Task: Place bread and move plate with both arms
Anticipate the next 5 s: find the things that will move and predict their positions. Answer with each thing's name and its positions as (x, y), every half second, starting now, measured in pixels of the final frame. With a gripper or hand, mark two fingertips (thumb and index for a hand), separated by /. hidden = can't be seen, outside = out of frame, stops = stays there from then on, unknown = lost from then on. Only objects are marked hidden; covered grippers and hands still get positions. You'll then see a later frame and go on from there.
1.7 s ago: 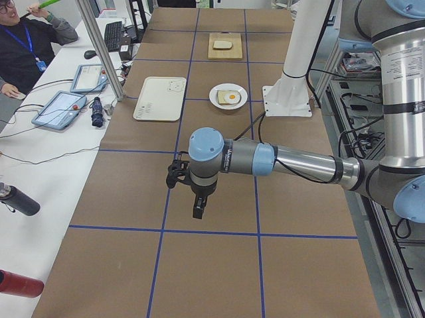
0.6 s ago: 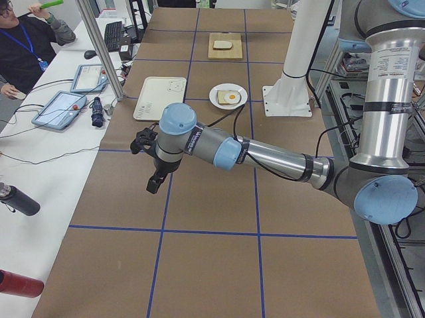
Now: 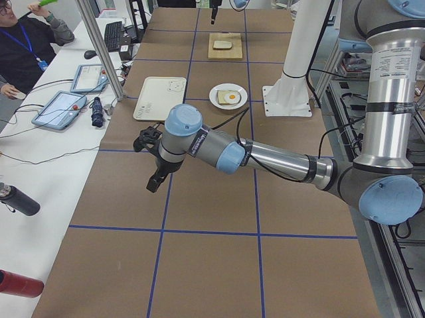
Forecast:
plain bread slice: (222, 45) (222, 45) (222, 45) (222, 45) (223, 45) (224, 46) (219, 47) (213, 48) (207, 50) (212, 62) (222, 79)
green-handled reacher stick: (42, 5) (43, 5) (42, 5) (41, 5) (38, 9) (33, 21) stops
hand on the right: (35, 9)/(28, 8) (36, 9)/(29, 7) (35, 9)/(29, 8) (34, 9)/(27, 8) (31, 12)/(24, 12) (27, 20)/(20, 21) stops
robot's right gripper: (214, 25)/(215, 21) (215, 38)/(216, 35) (217, 42)/(218, 39) (219, 44)/(219, 41) (219, 44)/(219, 43) (220, 43)/(220, 43) (218, 34)/(218, 34) (211, 29)/(211, 29) (201, 37)/(201, 37) (204, 53)/(204, 53) (219, 76)/(219, 76)

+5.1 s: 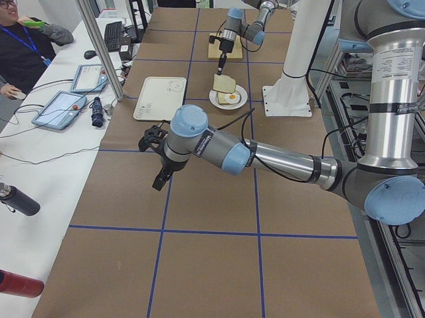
plain bread slice: (224, 83) (227, 89) (230, 94) stops
green-handled reacher stick: (31, 24) (31, 24) (30, 23) (30, 24) (31, 24) (31, 24) (32, 22) (33, 20) (34, 19) (35, 16) (35, 13)
robot's left gripper: (159, 186)/(173, 167) (159, 187)/(173, 168) (159, 187)/(173, 168) (159, 184)/(173, 165) (164, 154)/(176, 135) (184, 126)/(190, 108) (206, 114)/(208, 97) (222, 115)/(223, 99) (235, 114)/(235, 99) (239, 108)/(239, 101) (239, 106)/(239, 100)
robot's right gripper: (223, 81)/(223, 81) (226, 87)/(226, 87) (225, 87)/(225, 87) (209, 70)/(211, 67) (196, 45)/(197, 40) (202, 20)/(201, 14) (214, 9)/(213, 3) (220, 6)/(219, 0) stops

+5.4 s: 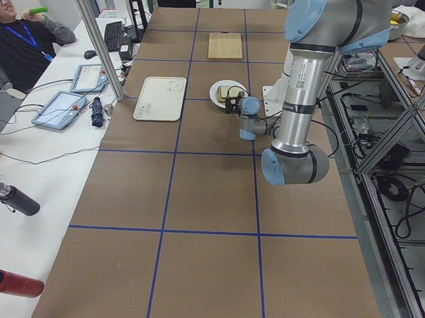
plain bread slice: (230, 92) (230, 92) (230, 92) (230, 92) (230, 89) (228, 85) (223, 81) (198, 76) (178, 78) (165, 84) (156, 89)
white round plate: (228, 94) (228, 94) (228, 94) (228, 94) (228, 91) (226, 87) (221, 83) (197, 79) (179, 81) (165, 88) (156, 93)
bread slice with fried egg: (229, 95) (229, 95) (229, 95) (229, 95) (228, 93) (227, 88) (222, 84) (197, 80) (179, 82) (166, 88) (157, 93)
robot's left gripper: (238, 107)/(238, 101) (234, 107)/(234, 100) (231, 107)/(231, 101) (230, 107)/(230, 101) (230, 106)/(230, 102) (230, 100)/(230, 99) (227, 91)/(227, 91) (210, 83)/(209, 83) (181, 90)/(181, 89) (168, 97)/(168, 96) (167, 98)/(166, 97)

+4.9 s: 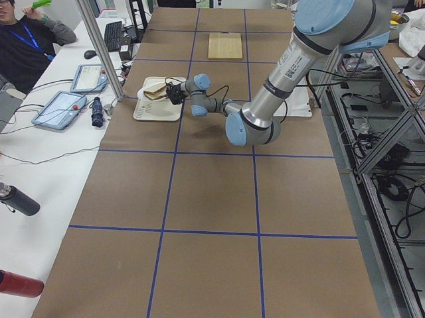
green-handled reacher stick: (38, 5) (37, 7) (34, 14) (27, 27) (32, 30) (43, 28) (50, 29) (58, 31) (63, 32) stops
hand on the left: outside outside outside (33, 56)/(37, 59) (41, 54)/(46, 57) (53, 51)/(59, 54) (58, 52)/(64, 55) (63, 52)/(69, 56) (67, 53)/(72, 57) stops
hand on the right: (30, 11)/(23, 10) (29, 13)/(22, 12) (28, 19)/(21, 17) (25, 34)/(19, 30) (34, 41)/(29, 38) (49, 46)/(44, 45) (56, 47)/(51, 46) (63, 48)/(59, 47) (68, 48)/(64, 48) stops
robot's left gripper: (167, 97)/(166, 96) (168, 98)/(167, 96) (173, 102)/(169, 90) (182, 107)/(181, 93) (180, 110)/(186, 100) (163, 141)/(175, 132) (163, 183)/(174, 167) (175, 210)/(182, 191) (180, 222)/(189, 200) (180, 220)/(190, 199) (183, 224)/(192, 203)

